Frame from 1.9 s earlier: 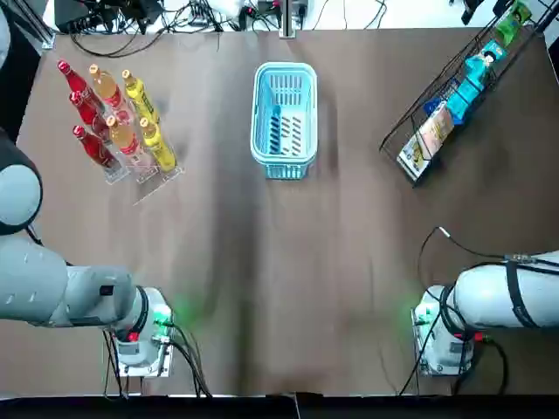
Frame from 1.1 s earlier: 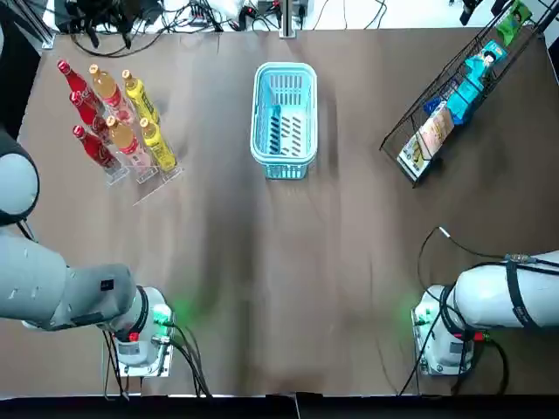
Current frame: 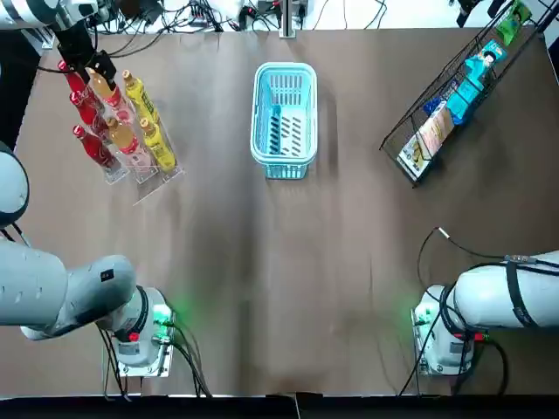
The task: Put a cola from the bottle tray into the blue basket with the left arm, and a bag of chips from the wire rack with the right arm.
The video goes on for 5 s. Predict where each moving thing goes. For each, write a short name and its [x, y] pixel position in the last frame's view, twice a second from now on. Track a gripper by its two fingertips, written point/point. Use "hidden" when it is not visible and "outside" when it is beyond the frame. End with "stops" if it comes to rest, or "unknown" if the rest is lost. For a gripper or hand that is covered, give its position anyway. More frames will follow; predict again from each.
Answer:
red cola bottle: [92, 119] [92, 119] [92, 119] [92, 119] [92, 120] [91, 121] [90, 122] [88, 121] [75, 105] [85, 87] [132, 75]
teal bag of chips: [484, 62] [484, 62] [484, 62] [484, 62] [484, 62] [484, 62] [484, 62] [484, 62] [489, 64] [494, 64] [499, 62]
left gripper: [87, 82]/[114, 88] [77, 87]/[103, 95] [75, 94]/[100, 102] [75, 98]/[96, 107] [77, 102]/[91, 107] [75, 103]/[88, 107] [73, 103]/[85, 107] [70, 102]/[81, 106] [54, 81]/[66, 85] [60, 61]/[73, 63] [104, 51]/[118, 48]
right gripper: [460, 26]/[492, 17] [460, 26]/[492, 17] [463, 24]/[495, 16] [468, 19]/[501, 11] [470, 20]/[502, 12] [472, 27]/[502, 20] [474, 35]/[502, 28] [476, 44]/[501, 37] [476, 58]/[493, 52] [477, 67]/[489, 61] [480, 70]/[489, 65]

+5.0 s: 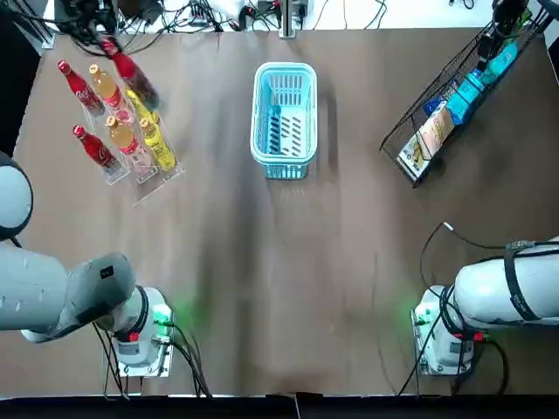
red cola bottle: [132, 75] [195, 82] [238, 89] [253, 100] [267, 112] [273, 126] [272, 137] stops
teal bag of chips: [499, 62] [500, 62] [504, 62] [506, 57] [508, 53] stops
left gripper: [104, 51]/[118, 48] [175, 57]/[189, 55] [224, 67]/[238, 66] [241, 81]/[254, 79] [257, 94]/[270, 93] [265, 110]/[278, 108] [264, 120]/[283, 116] [249, 110]/[274, 104] [227, 89]/[254, 82] [205, 68]/[234, 60] [195, 59]/[225, 50]
right gripper: [480, 70]/[489, 65] [480, 72]/[488, 67] [483, 73]/[491, 70] [483, 69]/[491, 66] [483, 65]/[491, 62] [485, 62]/[493, 59] [483, 63]/[491, 60] [483, 62]/[491, 60] [486, 60]/[494, 58] [490, 58]/[498, 56] [490, 55]/[497, 52]

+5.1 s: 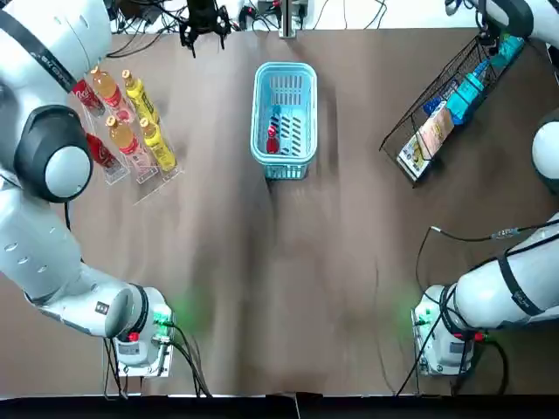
teal bag of chips: [506, 49] [506, 37] [465, 41] [381, 68] [312, 112] [298, 109] [293, 144] stops
left gripper: [194, 58]/[224, 49] [127, 26]/[158, 22] [112, 31]/[143, 33] [103, 31]/[135, 33] stops
right gripper: [489, 54]/[497, 51] [492, 40]/[500, 37] [446, 39]/[453, 36] [365, 58]/[372, 56] [300, 101]/[307, 100] [287, 95]/[296, 93] [282, 90]/[305, 90] [319, 68]/[332, 67] [383, 40]/[393, 38] [436, 28]/[448, 26] [442, 32]/[469, 28]

